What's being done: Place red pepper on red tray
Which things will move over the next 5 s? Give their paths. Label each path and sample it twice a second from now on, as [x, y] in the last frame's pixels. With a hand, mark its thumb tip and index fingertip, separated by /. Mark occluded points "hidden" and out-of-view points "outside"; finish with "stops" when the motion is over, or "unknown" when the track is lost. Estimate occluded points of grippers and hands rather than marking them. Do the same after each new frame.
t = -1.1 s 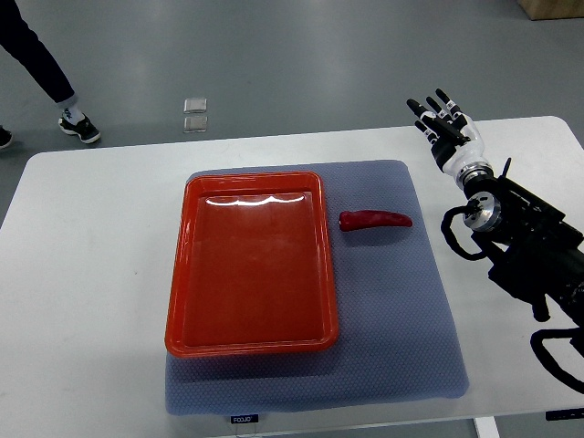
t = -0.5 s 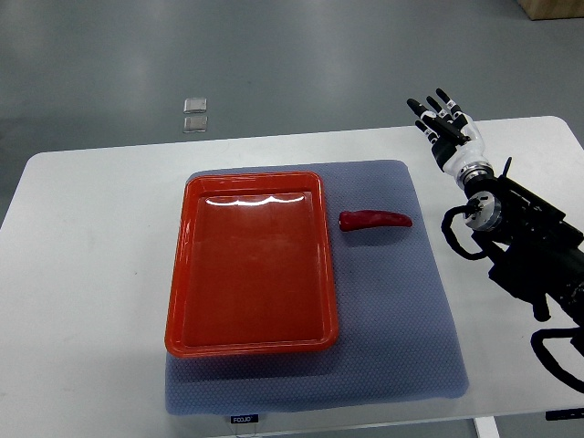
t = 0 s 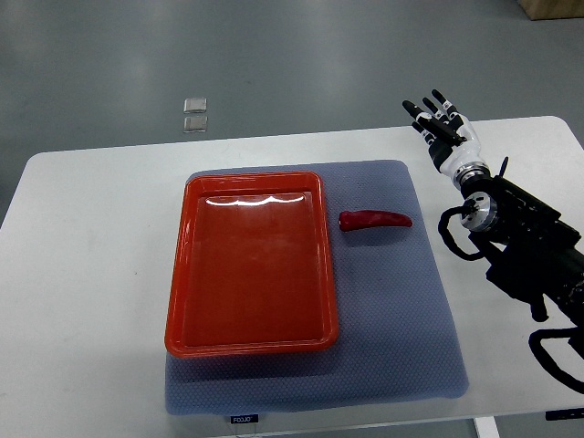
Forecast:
red pepper: [375, 220] [375, 220] [375, 220] [375, 220] [375, 220] [375, 220] [375, 220] [373, 216] [357, 194] [286, 199] [254, 244]
white and black robot hand: [404, 102]/[433, 91] [405, 79]/[439, 57] [381, 105]/[391, 49] [381, 170]/[345, 117] [387, 222]/[336, 185] [383, 230]/[338, 192] [378, 237]/[341, 210] [375, 223]/[350, 211] [358, 203]/[334, 190] [289, 207]/[263, 195] [256, 248]/[226, 236]

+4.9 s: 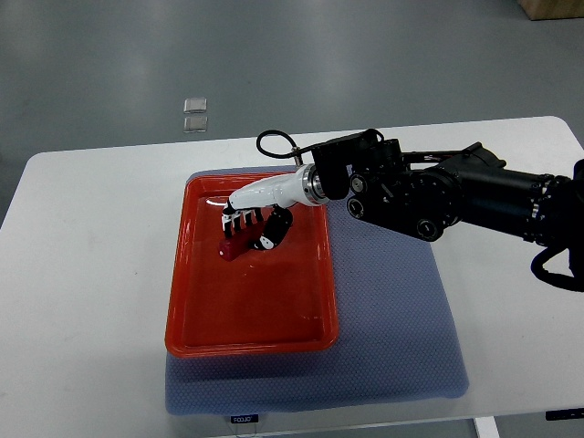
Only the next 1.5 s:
red pepper: [252, 238] [259, 264] [256, 261] [255, 259]
white and black robot hand: [255, 245]/[228, 236] [260, 258]/[219, 236] [276, 206]/[232, 160] [332, 126]/[334, 68]

